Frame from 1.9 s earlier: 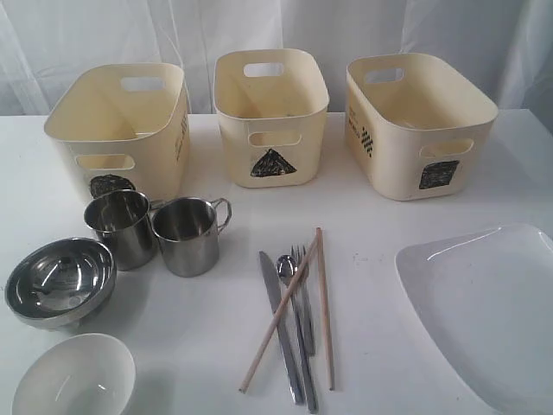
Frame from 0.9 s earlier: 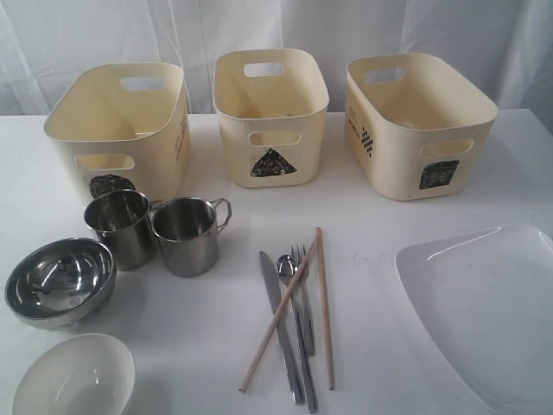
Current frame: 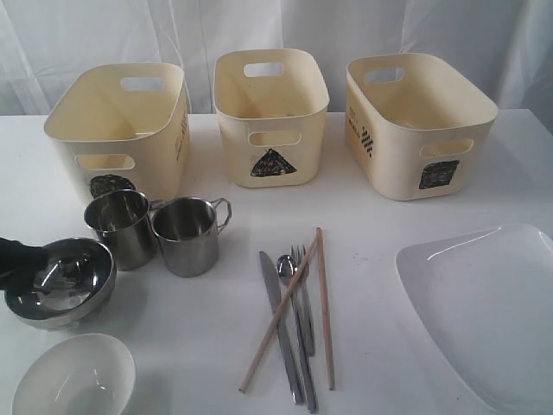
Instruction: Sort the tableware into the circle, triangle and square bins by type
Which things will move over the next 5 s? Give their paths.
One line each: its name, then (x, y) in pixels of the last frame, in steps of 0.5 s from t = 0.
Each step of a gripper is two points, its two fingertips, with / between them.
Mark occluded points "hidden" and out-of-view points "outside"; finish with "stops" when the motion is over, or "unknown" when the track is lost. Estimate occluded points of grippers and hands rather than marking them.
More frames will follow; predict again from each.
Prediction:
steel bowl: (60, 283) (41, 273) hidden (121, 125) (123, 128) (124, 131) (124, 131) (124, 131) (124, 131) (128, 131) (141, 128)
steel mug: (122, 230) (122, 230) (122, 230) (122, 230) (122, 230) (122, 230) (108, 217) (48, 157) hidden (108, 111) (105, 161)
steel mug: (188, 236) (188, 236) (188, 236) (188, 236) (188, 236) (188, 236) (193, 238) (212, 248) stops
left gripper: (47, 257)/(24, 284) (36, 247)/(7, 273) outside (90, 54)/(62, 61) (92, 98)/(74, 130) (109, 169)/(93, 213) (108, 195)/(74, 219) (59, 143)/(30, 164) outside (115, 92)/(94, 104) (111, 89)/(87, 104)

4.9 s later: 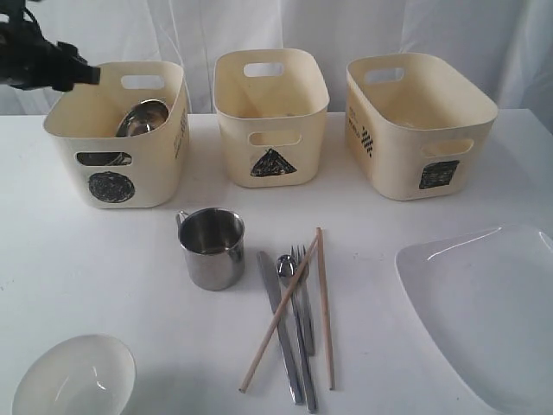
steel mug: (212, 248) (212, 248) (209, 250) (186, 192) (143, 136) (104, 115) (100, 125) stops
white bowl: (74, 383) (74, 383) (74, 383) (74, 383) (74, 383) (74, 383) (74, 383) (74, 383) (75, 383) (73, 399) (95, 271)
left gripper: (98, 75)/(71, 86) (163, 144)/(152, 173) (202, 206)/(182, 234) (189, 169)/(157, 197) (153, 120)/(126, 143) (116, 94)/(99, 108) (85, 70)/(75, 86) (74, 228)/(52, 248) (66, 362)/(33, 385) (57, 381)/(36, 412) (73, 244)/(54, 279)

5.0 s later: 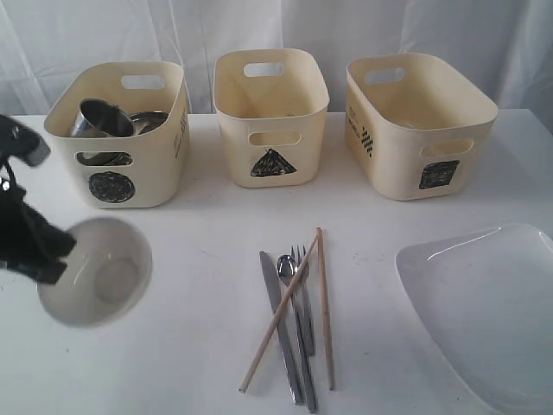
white bowl: (95, 271) (79, 17) (100, 53) (120, 88) (141, 124) stops
left gripper: (73, 244)/(54, 279) (72, 31)/(63, 48) outside outside outside outside outside outside outside outside outside

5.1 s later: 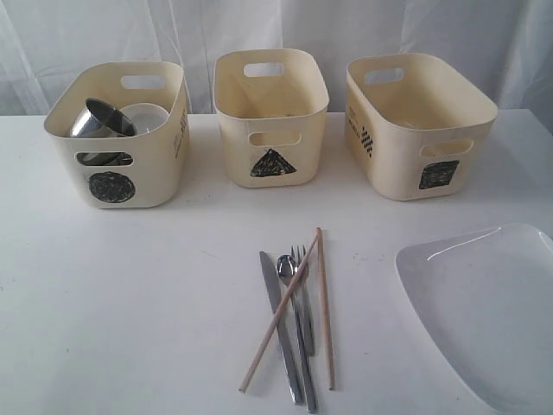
right gripper: outside outside outside outside outside outside (423, 188)/(427, 173) (509, 236)/(515, 213) (355, 325)/(370, 277) (264, 311)/(276, 307) (254, 308)/(274, 304)

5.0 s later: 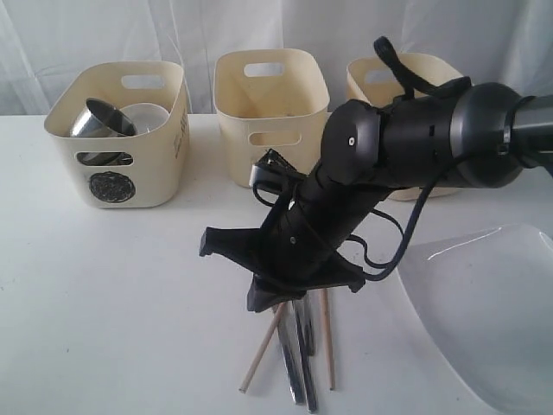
wooden chopstick: (281, 312) (281, 312) (279, 311) (276, 306) (276, 279) (301, 151) (325, 49) (309, 111) (272, 135) stops
right gripper: (254, 308)/(273, 303) (259, 318)/(283, 316) (265, 324)/(287, 324) (270, 320)/(282, 319) (271, 292)/(284, 289) (294, 152)/(308, 151) (318, 53)/(331, 54) (308, 58)/(336, 65) (299, 54)/(327, 59) (326, 209)/(343, 203) (312, 276)/(336, 268)

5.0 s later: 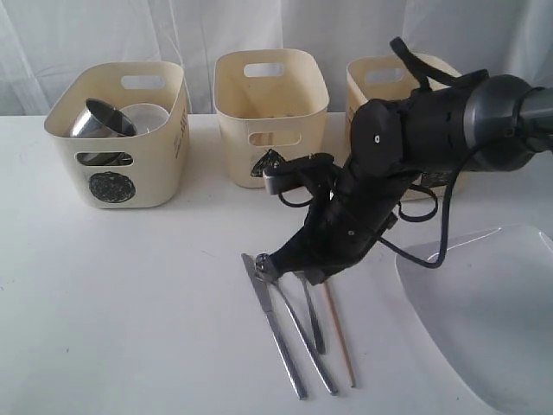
wooden chopstick: (332, 307) (332, 307) (334, 305) (327, 223) (312, 89) (287, 28) (276, 73) (269, 126) stops
right gripper: (311, 280)/(335, 271) (315, 281)/(346, 271) (324, 290)/(346, 282) (320, 210)/(333, 207) (306, 67)/(317, 69) (282, 39)/(293, 41) (271, 78)/(283, 78) (289, 64)/(316, 67) (318, 213)/(340, 207) (299, 247)/(319, 239) (280, 281)/(298, 271)

